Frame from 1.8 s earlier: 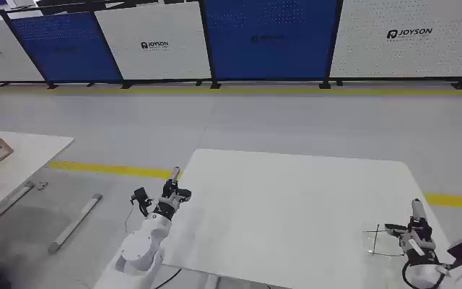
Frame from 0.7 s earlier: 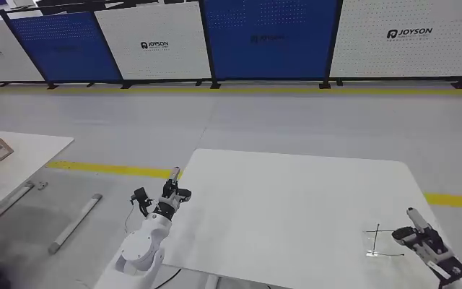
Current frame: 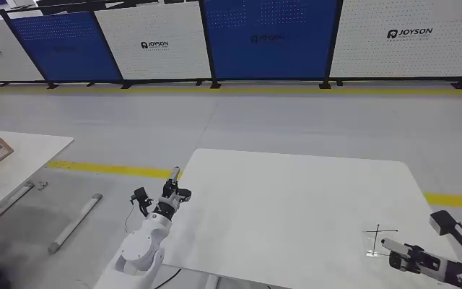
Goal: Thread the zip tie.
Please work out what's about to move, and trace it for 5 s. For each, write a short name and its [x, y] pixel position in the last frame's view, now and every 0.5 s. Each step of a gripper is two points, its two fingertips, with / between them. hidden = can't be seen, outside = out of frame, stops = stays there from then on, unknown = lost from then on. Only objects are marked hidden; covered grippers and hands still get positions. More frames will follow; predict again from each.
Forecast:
black zip tie: [385, 254] [385, 254] [385, 254] [385, 254] [385, 254] [386, 253] [387, 253] [388, 252] [403, 246] [407, 240] [405, 230]
robot's right gripper: [383, 242]/[389, 255] [408, 259]/[412, 265] [421, 264]/[431, 276] [390, 244]/[415, 262] [391, 241]/[417, 262] [392, 246]/[410, 261] [397, 253]/[403, 258] [404, 253]/[404, 254] [425, 250]/[425, 250] [425, 248]/[425, 248] [424, 233]/[424, 233]

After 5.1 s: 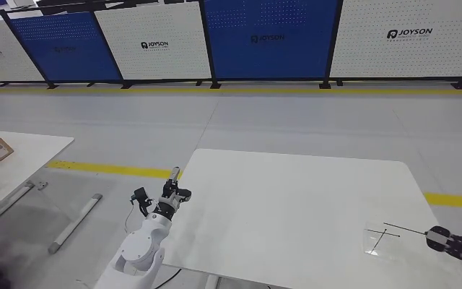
black zip tie: [404, 228] [389, 230] [369, 224] [350, 218] [330, 212] [326, 209] [320, 204] [307, 193] [304, 194] [300, 196] [292, 198]
robot's left gripper: [185, 190]/[177, 166] [185, 190]/[177, 166] [185, 190]/[177, 166] [208, 189]/[204, 164] [218, 196]/[217, 169] [218, 196]/[217, 169] [218, 196]/[217, 169] [218, 196]/[217, 169] [220, 196]/[219, 169] [246, 211]/[246, 178] [255, 228]/[252, 190]
robot's right gripper: [424, 233]/[424, 233] [407, 233]/[407, 233] [378, 227]/[378, 227] [351, 214]/[351, 214] [345, 212]/[345, 212] [341, 208]/[342, 208] [335, 204]/[336, 204] [320, 193]/[320, 192] [313, 194]/[313, 193] [313, 194]/[313, 193] [299, 200]/[300, 199]

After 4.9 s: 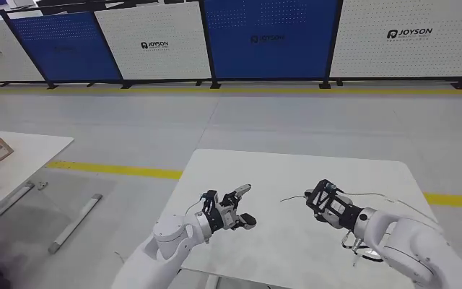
black zip tie: [294, 197] [287, 202] [287, 200] [286, 198] [286, 198] [286, 198] [286, 198] [286, 199] [286, 200] stops
robot's left gripper: [253, 219]/[249, 183] [254, 226]/[250, 188] [258, 226]/[253, 187] [266, 230]/[258, 188] [280, 223]/[270, 179] [287, 220]/[277, 177] [288, 198]/[287, 193] [289, 199]/[288, 198] [286, 205]/[286, 205] stops
robot's right gripper: [304, 196]/[304, 195] [296, 200]/[297, 200] [300, 195]/[300, 194] [295, 197]/[295, 197] [295, 197]/[295, 197] [295, 197]/[295, 197] [295, 197]/[295, 197] [294, 199]/[294, 198] [305, 219]/[331, 189] [304, 218]/[328, 194] [306, 210]/[315, 206]

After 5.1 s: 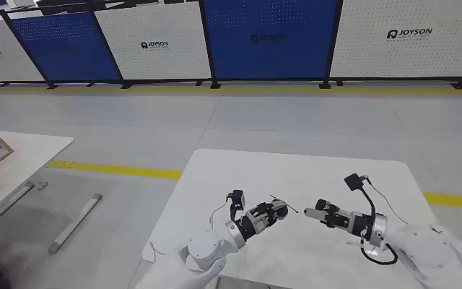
robot's left gripper: [285, 201]/[285, 201] [286, 200]/[286, 200] [290, 204]/[290, 203] [292, 205]/[292, 205] [290, 219]/[287, 195] [290, 214]/[287, 193] [292, 205]/[292, 205] [293, 205]/[293, 205] [293, 206]/[293, 206] [290, 203]/[290, 203] [281, 202]/[281, 201]
robot's right gripper: [305, 211]/[314, 208] [306, 213]/[307, 218] [302, 212]/[303, 217] [298, 214]/[298, 214] [298, 217]/[298, 217] [299, 217]/[299, 217] [297, 217]/[297, 217] [299, 218]/[299, 218] [299, 219]/[299, 219] [306, 215]/[305, 218] [328, 213]/[321, 218]

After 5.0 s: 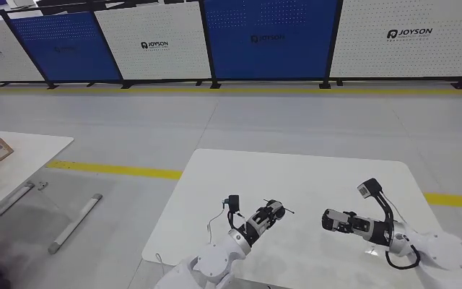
black zip tie: [279, 206] [274, 194] [272, 197] [274, 207] [275, 204] [276, 201] [280, 206] [283, 211] stops
robot's left gripper: [281, 202]/[281, 201] [274, 185]/[274, 185] [274, 189]/[274, 189] [276, 206]/[276, 206] [279, 195]/[279, 195] [276, 193]/[276, 193] [286, 207]/[286, 207] stops
robot's right gripper: [328, 213]/[321, 218] [328, 213]/[321, 218] [328, 213]/[321, 218] [328, 213]/[321, 218] [328, 213]/[321, 218] [328, 213]/[321, 218] [328, 213]/[321, 218] [328, 213]/[321, 218] [328, 213]/[321, 218] [333, 223]/[348, 221] [342, 214]/[360, 220]

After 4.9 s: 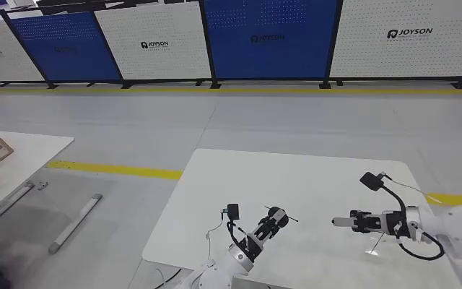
robot's right gripper: [334, 222]/[350, 221] [351, 210]/[383, 226] [359, 208]/[395, 229] [358, 211]/[395, 231] [367, 218]/[396, 232] [371, 226]/[395, 236] [373, 229]/[394, 237] [374, 234]/[387, 239] [371, 235]/[387, 240] [369, 235]/[385, 240] [370, 236]/[383, 240]

